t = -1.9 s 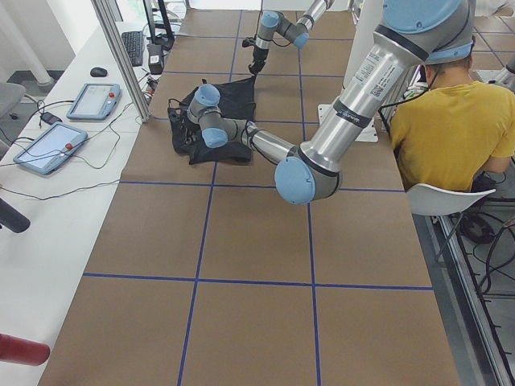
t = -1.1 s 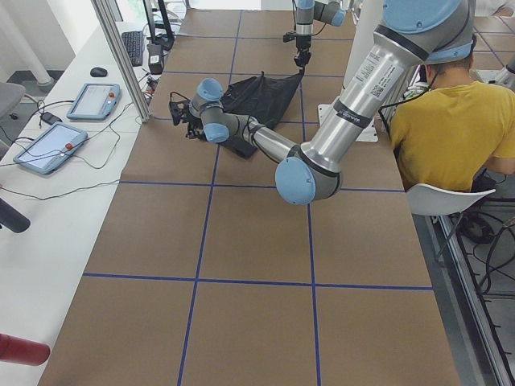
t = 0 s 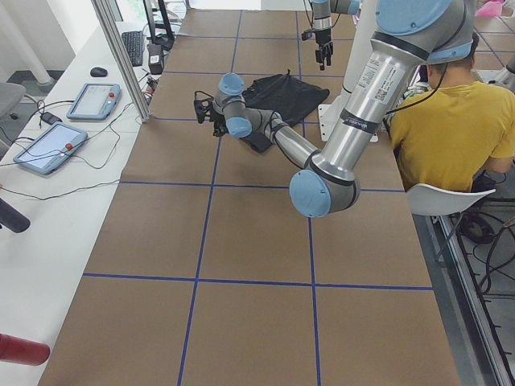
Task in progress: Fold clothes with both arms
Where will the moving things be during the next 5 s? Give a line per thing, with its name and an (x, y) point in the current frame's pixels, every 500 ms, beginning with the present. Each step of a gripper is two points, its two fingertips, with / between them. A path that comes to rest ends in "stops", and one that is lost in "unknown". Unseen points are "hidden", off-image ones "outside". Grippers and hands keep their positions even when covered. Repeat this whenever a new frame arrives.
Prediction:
black T-shirt: (272, 109) (272, 109) (272, 109) (272, 109) (272, 109) (272, 109) (265, 109) (255, 108) (238, 113) stops
robot's left gripper: (216, 134)/(213, 122) (246, 139)/(241, 122) (267, 150)/(263, 134) (268, 152)/(264, 138) (265, 153)/(261, 140) (261, 152)/(258, 143) (253, 145)/(253, 144) (212, 129)/(212, 128) (180, 120)/(180, 119) (172, 118)/(174, 107) (181, 123)/(183, 104)
robot's right gripper: (322, 71)/(328, 66) (300, 62)/(310, 58) (289, 62)/(299, 59) (288, 63)/(299, 59) (288, 63)/(299, 59) (289, 63)/(299, 59) (289, 63)/(299, 59) (286, 61)/(297, 58) (284, 61)/(295, 58) (280, 66)/(291, 62) (282, 77)/(287, 71)

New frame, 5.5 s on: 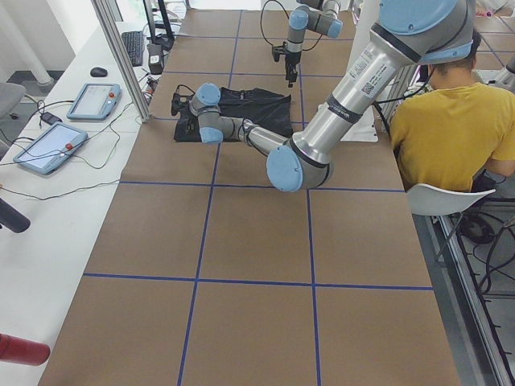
robot's right gripper: (290, 88)/(288, 81) (288, 96)/(285, 92) (287, 100)/(283, 95) (285, 98)/(285, 98) (284, 96)/(284, 96) (288, 90)/(288, 90) (290, 91)/(290, 88) (286, 94)/(290, 87) (282, 96)/(288, 91) stops

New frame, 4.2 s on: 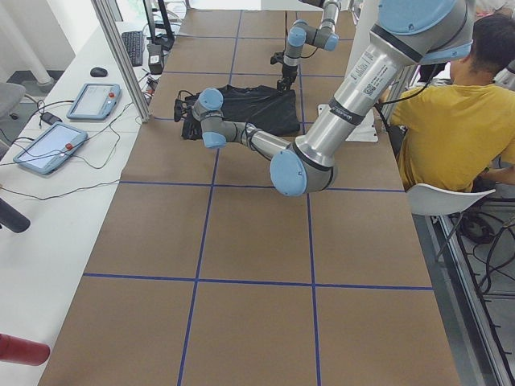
robot's left gripper: (191, 135)/(192, 116) (191, 135)/(192, 116) (191, 135)/(192, 116) (191, 135)/(192, 116) (191, 135)/(192, 117) (191, 137)/(192, 118) (204, 136)/(203, 116) (252, 127)/(246, 108) (281, 130)/(273, 113) (295, 134)/(288, 119) (303, 133)/(297, 122)

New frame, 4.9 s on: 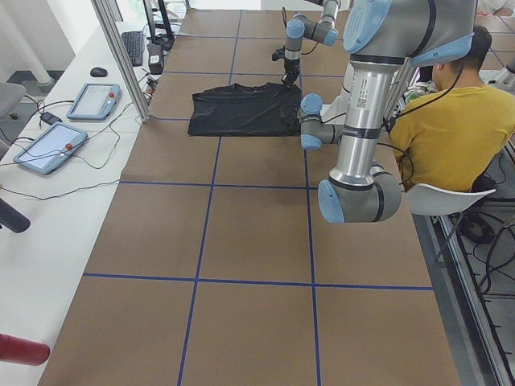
black T-shirt: (246, 111) (246, 111) (246, 111) (239, 110) (230, 109) (221, 107) (218, 107) stops
robot's left gripper: (303, 133)/(296, 121) (304, 132)/(299, 123) (302, 125)/(302, 124) (290, 108)/(290, 108) (252, 99)/(252, 98) (218, 102)/(218, 102) (198, 115)/(195, 108) (193, 118)/(188, 100) (191, 120)/(191, 101) (198, 153)/(205, 134) (198, 190)/(211, 171)
robot's right gripper: (289, 91)/(290, 91) (289, 91)/(290, 91) (289, 91)/(290, 91) (284, 84)/(285, 83) (257, 74)/(257, 74) (224, 79)/(225, 78) (200, 83)/(202, 82) (187, 80)/(198, 74) (190, 69)/(201, 63) (206, 42)/(211, 36) (226, 21)/(227, 14)

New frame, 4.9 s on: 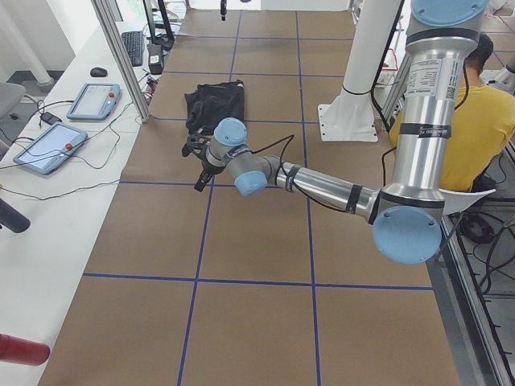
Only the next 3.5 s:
robot's left gripper: (199, 185)/(211, 166) (194, 210)/(208, 190) (191, 207)/(203, 185) (193, 210)/(205, 188) (188, 227)/(198, 203) (183, 247)/(194, 221) stops
robot's right gripper: (223, 23)/(225, 16) (234, 15)/(234, 9) (235, 7)/(236, 1) (241, 5)/outside stops

